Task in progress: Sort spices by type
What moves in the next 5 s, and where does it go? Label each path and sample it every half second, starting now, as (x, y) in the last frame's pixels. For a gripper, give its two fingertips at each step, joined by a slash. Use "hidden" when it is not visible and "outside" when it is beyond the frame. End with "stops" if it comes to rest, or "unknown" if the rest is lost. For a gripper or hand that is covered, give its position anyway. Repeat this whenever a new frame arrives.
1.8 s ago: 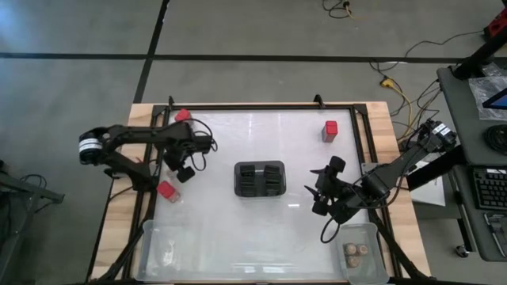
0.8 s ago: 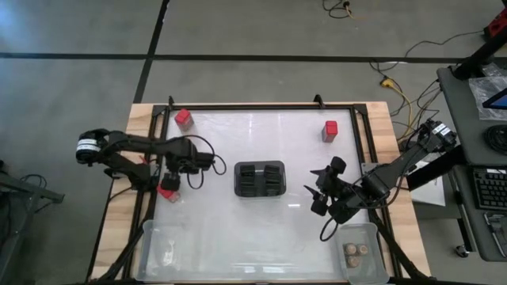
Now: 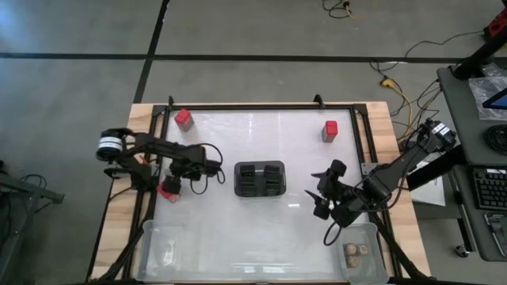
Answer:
small spice jar with tan lid: (172, 172) hidden hidden hidden hidden hidden hidden hidden (241, 144) (241, 144) (248, 146)
robot's left gripper: (173, 167)/(168, 178) (167, 169)/(163, 180) (168, 171)/(165, 178) (184, 167)/(184, 174) (209, 147)/(212, 153) (225, 143)/(229, 149) (233, 139)/(237, 145) (237, 139)/(240, 147) (228, 129)/(230, 138) (230, 131)/(232, 141) (244, 139)/(245, 149)
robot's right gripper: (306, 189)/(311, 176) (306, 190)/(311, 177) (306, 191)/(311, 177) (306, 191)/(311, 179) (304, 193)/(310, 179) (304, 194)/(310, 179) (304, 194)/(309, 179) (302, 193)/(308, 176) (286, 172)/(293, 154) (278, 162)/(285, 146) (271, 159)/(279, 143)

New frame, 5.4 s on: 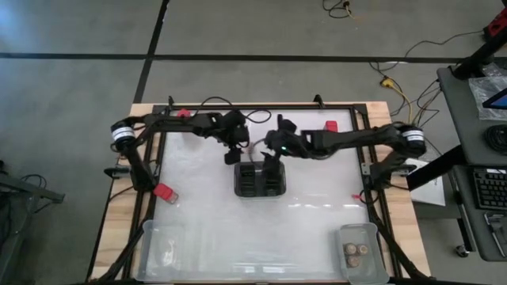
robot's left gripper: (243, 142)/(243, 152) (235, 142)/(235, 153) (230, 147)/(231, 157) (233, 143)/(234, 154) (232, 143)/(234, 154) (232, 143)/(234, 154) (232, 141)/(234, 152) (226, 137)/(229, 148) (229, 146)/(230, 156) (232, 142)/(234, 151) (233, 140)/(236, 148)
robot's right gripper: (262, 151)/(270, 135) (247, 144)/(257, 131) (243, 144)/(257, 136) (246, 146)/(260, 141) (244, 148)/(258, 145) (247, 146)/(258, 145) (250, 146)/(258, 145) (260, 147)/(268, 144) (284, 188)/(291, 181) (347, 235)/(355, 228) (360, 252)/(367, 245)

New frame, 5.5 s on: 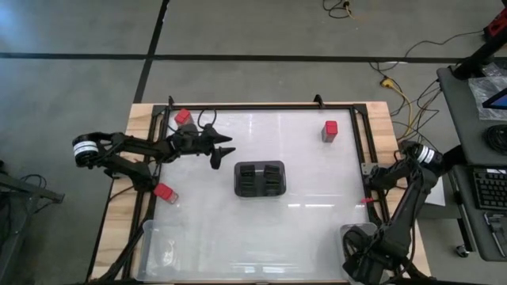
robot's left gripper: (233, 140)/(236, 148) (233, 139)/(236, 148) (232, 139)/(236, 148) (232, 139)/(235, 148) (232, 139)/(235, 148) (232, 139)/(235, 148) (232, 139)/(235, 148) (233, 140)/(235, 149) (231, 141)/(233, 150) (223, 147)/(225, 156) (224, 150)/(225, 160)
robot's right gripper: (363, 262)/(370, 255) (363, 264)/(370, 257) (362, 265)/(369, 258) (362, 265)/(369, 258) (362, 265)/(368, 258) (360, 264)/(367, 256) (360, 263)/(367, 255) (364, 261)/(373, 251) (339, 225)/(351, 214) (328, 142)/(342, 140) (344, 124)/(354, 127)

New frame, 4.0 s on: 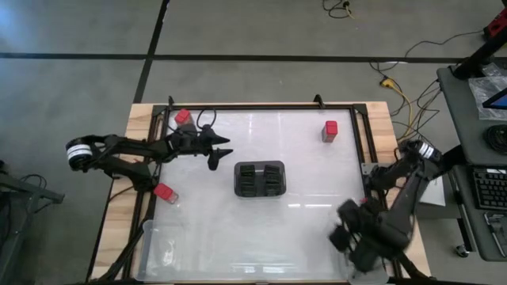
spice jar with red cap: (330, 131) (330, 131) (330, 131) (327, 130) (316, 127) (301, 124) (277, 127) (253, 133) (245, 137) stops
robot's left gripper: (231, 141)/(233, 150) (223, 147)/(225, 156) (224, 150)/(225, 160) (223, 151)/(224, 161) (223, 155)/(224, 165) (224, 156)/(224, 167) (226, 152)/(227, 162) (225, 145)/(227, 156) (230, 136)/(232, 151) (240, 132)/(237, 146) (245, 128)/(237, 139)
robot's right gripper: (339, 225)/(351, 214) (328, 142)/(342, 140) (344, 124)/(354, 127) (344, 127)/(350, 128) (324, 126)/(327, 126) (309, 120)/(310, 120) (285, 121)/(286, 121) (253, 128)/(255, 127) (249, 124)/(255, 120) (274, 140)/(283, 130) (298, 165)/(311, 154)

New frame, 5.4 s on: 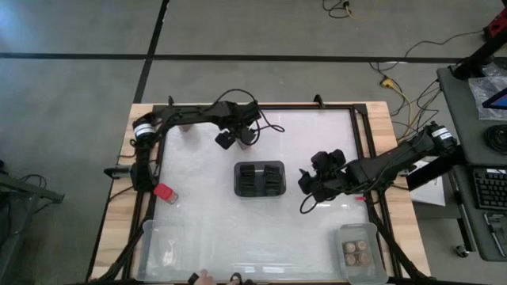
spice jar with red cap: (245, 138) hidden hidden hidden (190, 187) hidden hidden (159, 234) stops
robot's left gripper: (245, 127)/(236, 136) (248, 133)/(238, 141) (247, 137)/(241, 144) (219, 131)/(220, 142) (181, 178)/(188, 187) (154, 233)/(165, 239) (150, 241)/(163, 243) (148, 232)/(160, 233) (151, 233)/(163, 234) (146, 232)/(162, 235) (157, 201)/(174, 201)
robot's right gripper: (301, 169)/(314, 158) (300, 168)/(313, 157) (299, 169)/(311, 157) (298, 166)/(309, 154) (283, 171)/(292, 155) (285, 180)/(290, 165) (289, 192)/(291, 175) (291, 199)/(293, 182) stops

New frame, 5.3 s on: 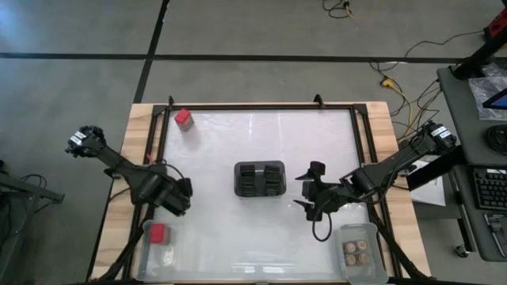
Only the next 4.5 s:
robot's left gripper: (158, 194)/(174, 191) (157, 191)/(172, 187) (159, 192)/(174, 187) (165, 192)/(180, 187) (175, 184)/(190, 184) (189, 179)/(186, 195) (181, 182)/(173, 197) (181, 181)/(170, 195) (181, 182)/(170, 196) (181, 185)/(173, 194)

